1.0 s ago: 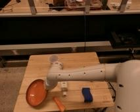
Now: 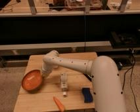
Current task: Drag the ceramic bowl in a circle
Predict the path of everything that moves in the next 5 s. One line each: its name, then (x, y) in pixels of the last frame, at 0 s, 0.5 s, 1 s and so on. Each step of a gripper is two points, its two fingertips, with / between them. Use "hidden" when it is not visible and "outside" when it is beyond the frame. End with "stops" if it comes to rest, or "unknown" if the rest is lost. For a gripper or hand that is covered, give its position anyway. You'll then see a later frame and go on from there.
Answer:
orange ceramic bowl: (32, 80) (41, 78) (39, 82) (35, 88) (32, 84) (35, 78) (42, 80) (43, 86) (37, 92) (32, 90) (31, 83)
robot's right gripper: (44, 78)/(41, 78) (53, 78)/(50, 77) (55, 84)/(52, 84) (47, 86)/(44, 87) (43, 80)/(40, 81) (46, 76)/(43, 76) (55, 80)/(52, 80) (58, 85)/(55, 85) (49, 88)/(46, 89) (42, 87)/(39, 88) (42, 78)/(39, 78)

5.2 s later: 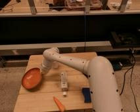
orange ceramic bowl: (32, 78) (40, 75) (46, 78) (43, 87) (35, 92) (28, 87) (33, 77) (40, 77) (43, 82) (39, 89) (33, 88)
robot's right gripper: (43, 75)/(40, 75) (51, 74)/(49, 74) (57, 77)/(54, 77) (57, 87)/(54, 87) (46, 89)/(43, 90) (38, 83)/(35, 84) (43, 74)/(40, 74) (53, 73)/(50, 73) (56, 81)/(53, 81) (52, 87)/(48, 87) (43, 84)/(40, 85)

